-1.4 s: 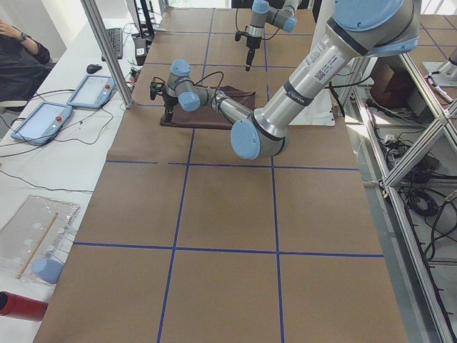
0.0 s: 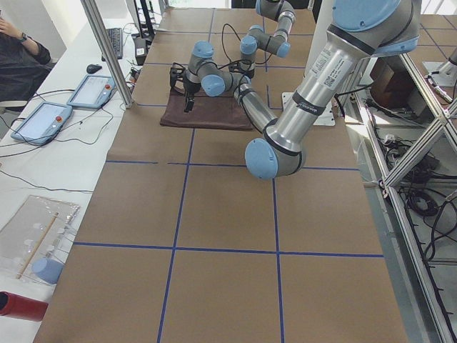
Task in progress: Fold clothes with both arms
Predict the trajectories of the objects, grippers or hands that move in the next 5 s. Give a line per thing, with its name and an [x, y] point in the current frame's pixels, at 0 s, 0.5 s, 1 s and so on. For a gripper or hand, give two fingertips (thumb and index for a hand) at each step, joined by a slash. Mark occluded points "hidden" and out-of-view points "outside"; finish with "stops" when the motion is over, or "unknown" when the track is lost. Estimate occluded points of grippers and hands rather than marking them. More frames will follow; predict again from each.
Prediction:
robot's left gripper: [186, 112]/[186, 98] [186, 113]/[186, 99] [186, 115]/[186, 100] [187, 115]/[187, 100] [189, 114]/[189, 100] [189, 114]/[190, 99] [197, 119]/[196, 105] [233, 124]/[229, 110] [250, 128]/[244, 116] [252, 132]/[246, 121] [251, 131]/[247, 124]
robot's right gripper: [248, 96]/[247, 85] [249, 97]/[248, 86] [248, 96]/[247, 84] [247, 92]/[246, 81] [245, 87]/[244, 76] [237, 81]/[235, 71] [228, 83]/[227, 74] [231, 80]/[230, 71] stops

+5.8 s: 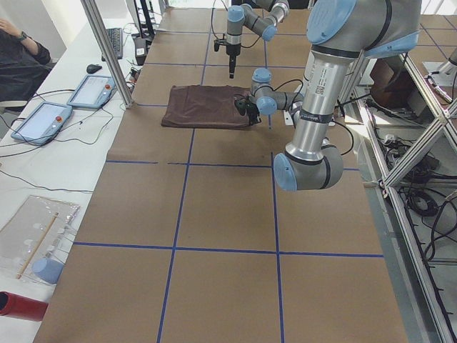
robot's right gripper: [232, 78]/[233, 71] [240, 86]/[246, 80] [246, 91]/[255, 85] [251, 94]/[259, 88] [247, 94]/[256, 87] [248, 95]/[256, 89] [249, 97]/[258, 91] [250, 97]/[258, 91] [250, 97]/[257, 92] [249, 97]/[255, 92] [249, 96]/[252, 93]

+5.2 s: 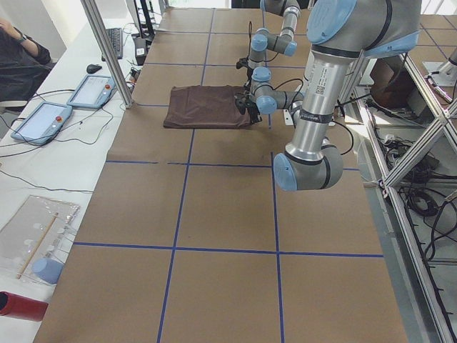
dark brown cloth: [210, 108] [210, 108] [222, 109] [230, 110] [225, 111] [221, 112] [217, 113] [214, 113] [212, 111] stops
person's hand with wristwatch: [2, 19]/[0, 21] [2, 19]/[0, 21] [2, 20]/[0, 22] [2, 20]/[0, 22] [2, 20]/[0, 23] [2, 21]/[0, 23] [4, 21]/[0, 22] [7, 20]/[2, 20] stops
robot's left gripper: [252, 124]/[252, 123] [252, 123]/[252, 123] [262, 114]/[261, 113] [278, 107]/[278, 106] [266, 105]/[266, 105] [242, 108]/[242, 108] [226, 114]/[226, 113] [209, 120]/[208, 119] [185, 135]/[182, 124] [178, 136]/[177, 122] [157, 160]/[165, 144]
robot's right gripper: [249, 96]/[252, 93] [250, 94]/[250, 94] [255, 89]/[256, 88] [265, 84]/[265, 83] [248, 82]/[249, 82] [226, 83]/[227, 83] [214, 87]/[215, 87] [200, 91]/[201, 91] [181, 89]/[187, 86] [173, 71]/[180, 65] [183, 38]/[185, 30]

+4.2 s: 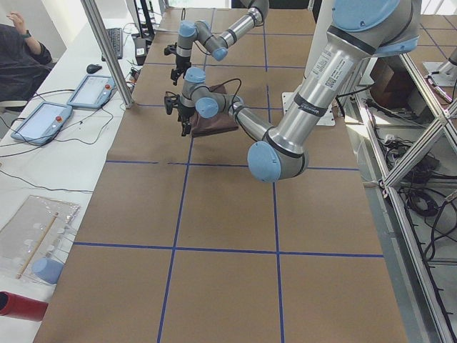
person's hand with wristwatch: [13, 14]/[7, 16] [10, 16]/[5, 17] [7, 18]/[2, 19] [4, 19]/[0, 20] stops
robot's left gripper: [183, 136]/[180, 122] [172, 140]/[174, 126] [148, 180]/[160, 165] [151, 223]/[169, 204] [173, 249]/[188, 227] [190, 252]/[201, 228] [194, 244]/[204, 219] [194, 241]/[203, 217] stops
robot's right gripper: [176, 85]/[185, 79] [176, 58]/[181, 51] [192, 26]/[192, 18] [213, 5]/outside [221, 6]/[219, 0] [223, 8]/[222, 2] [227, 9]/[226, 3] [230, 3]/outside stops

